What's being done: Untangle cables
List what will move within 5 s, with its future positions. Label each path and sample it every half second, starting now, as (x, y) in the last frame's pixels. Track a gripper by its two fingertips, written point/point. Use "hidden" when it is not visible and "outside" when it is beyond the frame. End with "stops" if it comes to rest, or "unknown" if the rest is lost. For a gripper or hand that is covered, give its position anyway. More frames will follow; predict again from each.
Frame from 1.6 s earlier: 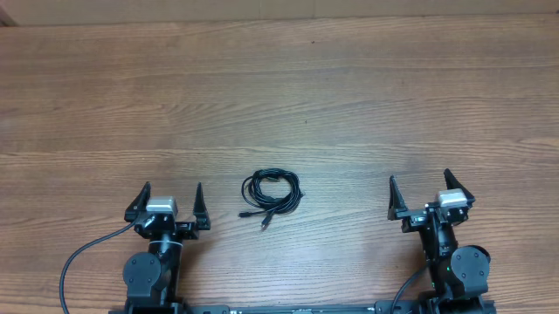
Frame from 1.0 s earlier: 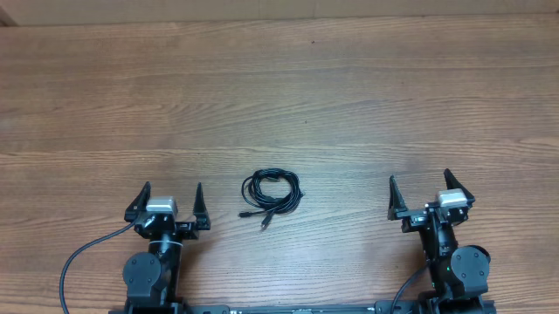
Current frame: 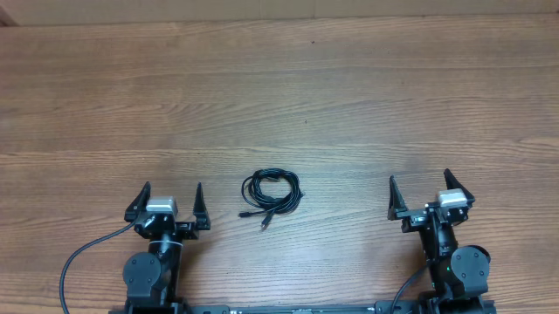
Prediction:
black coiled cable bundle: (273, 193) (273, 193) (273, 193) (273, 193) (273, 193) (273, 193) (273, 193) (273, 193) (275, 189) (265, 181) (264, 180)
robot's left gripper: (151, 183)/(198, 184) (150, 183)/(198, 184) (169, 183)/(214, 191) (168, 186)/(215, 195) (200, 161)/(240, 175) (239, 162)/(266, 165) (269, 180)/(302, 167) (279, 182)/(300, 170) (278, 174)/(292, 164) (250, 150)/(279, 133) (245, 119)/(275, 148)

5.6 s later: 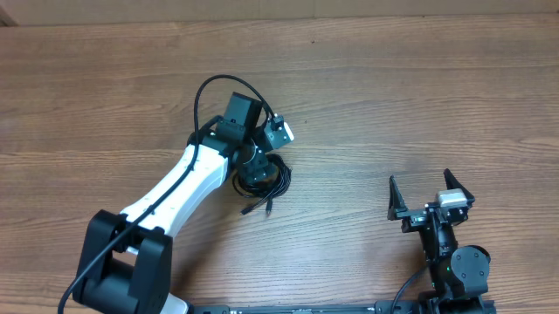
black coiled cable bundle: (263, 179) (268, 175) (280, 164) (305, 178) stops
robot's left gripper: (247, 130)/(264, 164) (264, 152)/(266, 156) (264, 154)/(266, 154) (271, 169)/(303, 162) (274, 169)/(293, 167) (285, 169)/(292, 169) (287, 169)/(287, 169) (281, 171)/(281, 171) (265, 184)/(289, 164) (280, 174)/(285, 172) (282, 175)/(285, 173)
robot's right gripper: (394, 179)/(443, 172) (394, 179)/(443, 172) (394, 179)/(443, 172) (394, 179)/(443, 172) (394, 179)/(443, 172) (394, 179)/(443, 172) (394, 179)/(443, 172) (394, 179)/(443, 172) (377, 186)/(402, 180) (361, 203)/(372, 196) (348, 208)/(359, 222)

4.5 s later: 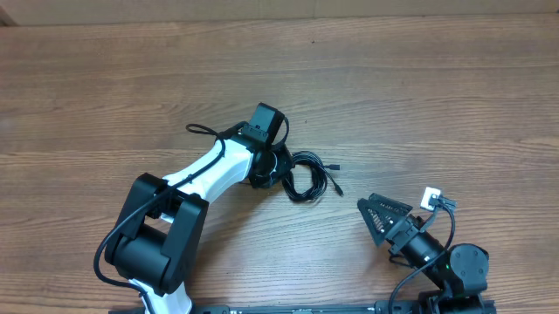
black coiled cable bundle: (307, 175) (308, 175) (308, 174) (308, 174) (308, 175) (305, 176) (299, 175) (296, 175) (295, 176) (296, 177) (295, 172)
robot's left gripper: (279, 175)/(286, 171) (283, 175)/(284, 174) (284, 174)/(285, 174) (285, 174)/(285, 174) (286, 174)/(286, 174) (285, 175)/(285, 174) (273, 171)/(273, 171) (273, 168)/(273, 168) (273, 168)/(273, 168) (275, 171)/(275, 171) (279, 173)/(279, 173)
robot's right gripper: (360, 202)/(371, 197) (347, 209)/(358, 223) (341, 200)/(349, 210) (334, 201)/(340, 208) (323, 184)/(331, 190) (317, 185)/(317, 185) (331, 178)/(331, 178) (332, 191)/(340, 198) (329, 190)/(345, 204) stops

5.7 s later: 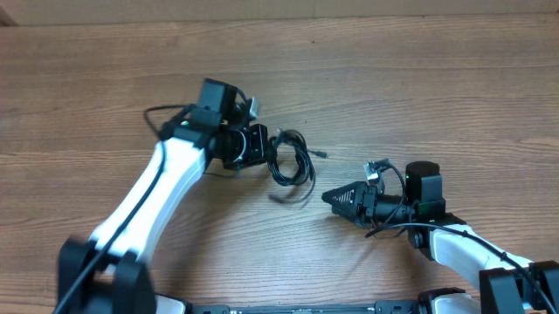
black coiled cable bundle: (291, 160) (285, 157) (283, 168) (286, 177) (290, 179) (289, 182) (288, 183) (288, 185) (288, 186) stops
robot's left gripper: (274, 152)/(274, 152) (269, 151)/(269, 151) (257, 164)/(257, 163) (271, 174)/(271, 174) (236, 172)/(278, 156) (235, 180)/(260, 169) (245, 180)/(259, 170) (251, 181)/(261, 172) (250, 183)/(263, 170) (255, 177)/(266, 167) (263, 173)/(270, 166)
robot's right gripper: (324, 198)/(331, 206) (314, 185)/(316, 192) (288, 182)/(292, 201) (286, 187)/(287, 191) (290, 196)/(290, 197) (287, 200)/(288, 201) (285, 200)/(285, 201) stops

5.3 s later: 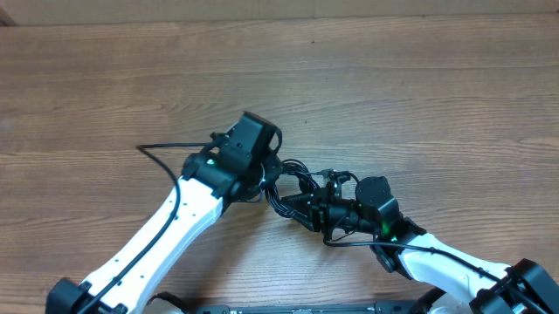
black coiled cable bundle: (293, 188) (298, 184) (302, 180) (307, 176) (304, 177) (301, 181) (297, 184) (293, 182) stops
robot's left gripper: (270, 172)/(271, 171) (273, 174)/(273, 174) (282, 179)/(282, 179) (284, 179)/(284, 179) (274, 172)/(284, 172) (276, 175)/(288, 175) (267, 180)/(278, 181) (261, 177)/(277, 180) (244, 170)/(274, 169) (258, 180)/(281, 181) (275, 180)/(276, 179)
robot's right gripper: (282, 202)/(282, 205) (285, 202)/(285, 203) (297, 193)/(297, 193) (298, 194)/(299, 194) (294, 197)/(294, 197) (292, 202)/(292, 202) (288, 205)/(289, 205) (288, 204)/(289, 204) stops

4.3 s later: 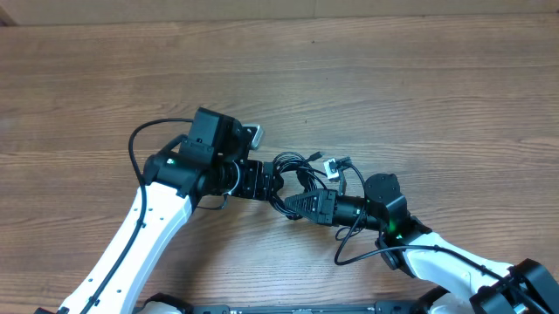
black coiled cable bundle: (293, 181) (293, 181) (288, 177) (282, 171) (276, 164) (273, 167) (270, 171) (269, 172) (268, 173) (266, 170) (263, 167)
robot's left gripper: (252, 179)/(282, 182) (276, 182)/(277, 182) (267, 174)/(268, 174) (250, 162)/(251, 162) (256, 159)/(257, 159) (253, 165)/(254, 165) (254, 171)/(255, 171) (258, 172)/(259, 171) (257, 169)/(258, 169) (256, 161)/(257, 160) (256, 160)/(256, 160)
robot's right gripper: (287, 202)/(288, 202) (286, 201)/(287, 202) (288, 200)/(288, 200) (291, 208)/(293, 208) (283, 209)/(287, 207) (279, 205)/(286, 201) (272, 186)/(290, 179) (283, 177)/(309, 169) (284, 185)/(288, 184) (269, 193)/(269, 193) (260, 218)/(262, 213)

